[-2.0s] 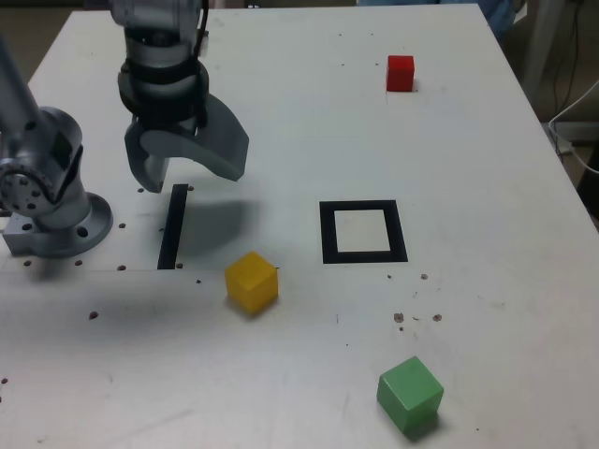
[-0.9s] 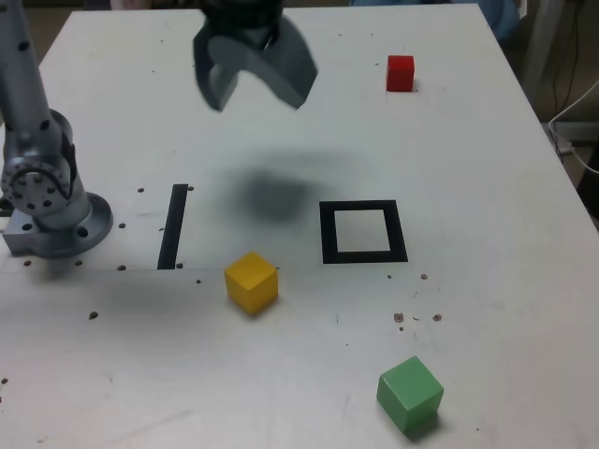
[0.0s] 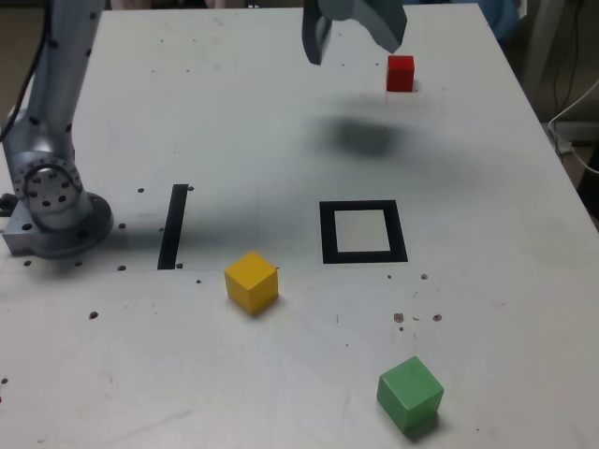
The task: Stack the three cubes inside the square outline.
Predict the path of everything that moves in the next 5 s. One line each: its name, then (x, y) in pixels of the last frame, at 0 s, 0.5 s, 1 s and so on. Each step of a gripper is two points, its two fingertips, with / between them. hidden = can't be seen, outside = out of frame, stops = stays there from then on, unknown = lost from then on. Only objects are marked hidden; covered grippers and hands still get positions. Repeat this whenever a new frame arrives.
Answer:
red cube: (401, 74) (401, 74) (401, 74) (401, 74) (400, 74) (398, 73) (393, 69) (395, 60) (378, 77) (364, 116) (359, 158)
gripper: (396, 71)/(327, 55) (417, 54)/(353, 46) (429, 62)/(370, 57) (435, 74)/(380, 69) (420, 78)/(382, 75) (411, 78)/(385, 76) (402, 72)/(385, 71) (407, 55)/(389, 53) (388, 82)/(368, 79) (384, 128)/(363, 124) (369, 166)/(348, 162)

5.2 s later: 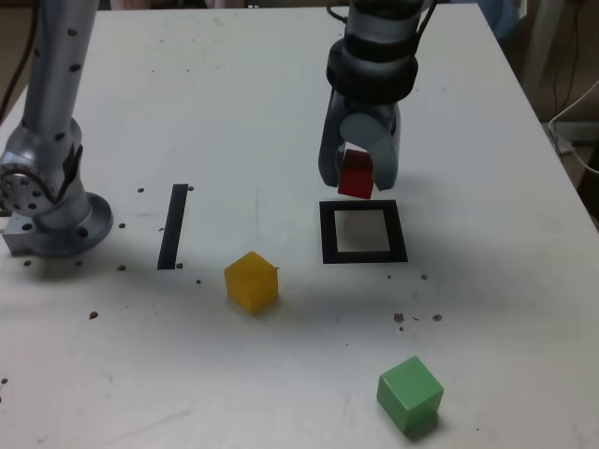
red cube: (357, 174) (356, 203) (357, 208) (357, 213) (359, 221) stops
gripper: (369, 183)/(347, 179) (369, 211)/(346, 209) (380, 215)/(350, 214) (419, 220)/(339, 214) (409, 209)/(325, 204) (358, 187)/(271, 176) (331, 186)/(243, 177) (300, 203)/(208, 205) (295, 253)/(206, 271) (300, 290)/(222, 307) (289, 285)/(224, 301)

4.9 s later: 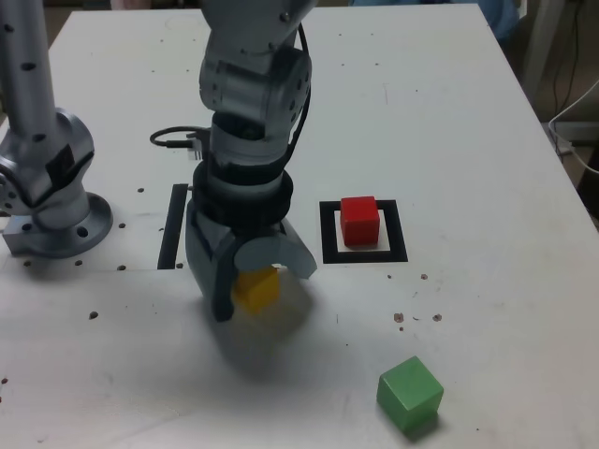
yellow cube: (252, 283) (252, 278) (252, 274) (257, 257) (290, 202) (331, 179) (355, 183) (360, 184) (357, 191) (360, 196) (361, 197)
gripper: (291, 286)/(223, 303) (270, 287)/(222, 298) (265, 285)/(227, 293) (261, 264)/(235, 268) (311, 200)/(291, 201) (332, 176)/(314, 175) (362, 195)/(344, 195) (365, 190)/(347, 190) (363, 199)/(339, 199) (415, 199)/(340, 198) (413, 194)/(332, 193)

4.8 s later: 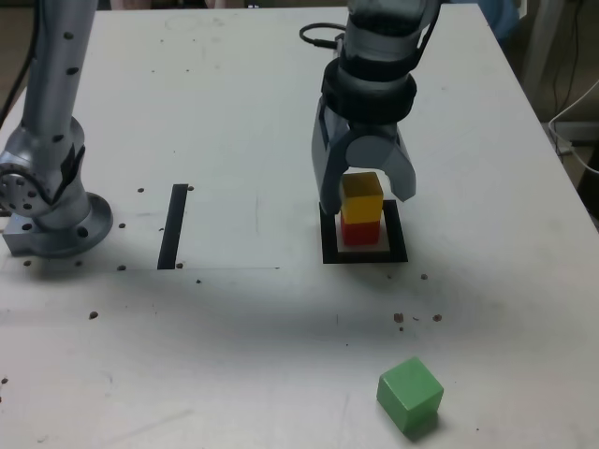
green cube: (410, 395) (410, 395) (410, 395) (410, 395) (410, 395) (407, 392) (399, 386) (392, 381) (374, 340) (343, 232) (347, 155)
gripper: (414, 200)/(334, 199) (399, 191)/(317, 189) (391, 230)/(298, 229) (408, 287)/(320, 313) (431, 338)/(346, 364) (425, 367)/(348, 390) (419, 388)/(365, 404) (411, 392)/(378, 402) (377, 343)/(348, 351) (356, 232)/(325, 232) (360, 163)/(332, 163)

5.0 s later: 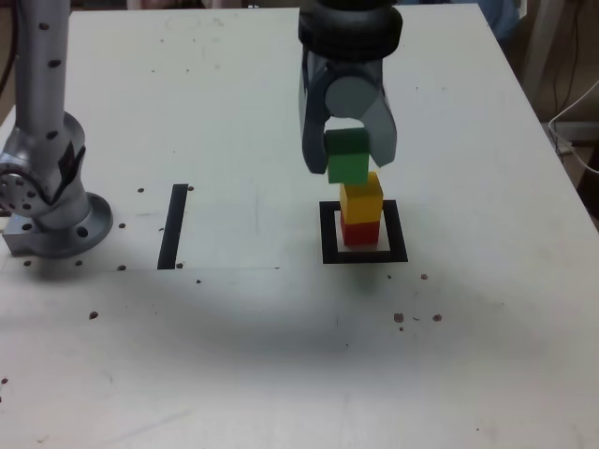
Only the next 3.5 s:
green cube: (347, 155) (356, 159) (364, 168) stops
gripper: (360, 163)/(332, 163) (366, 167)/(338, 166) (387, 178)/(348, 178) (417, 173)/(333, 170) (421, 142)/(328, 144) (329, 136)/(238, 135) (255, 203)/(173, 191) (229, 198)/(148, 189)

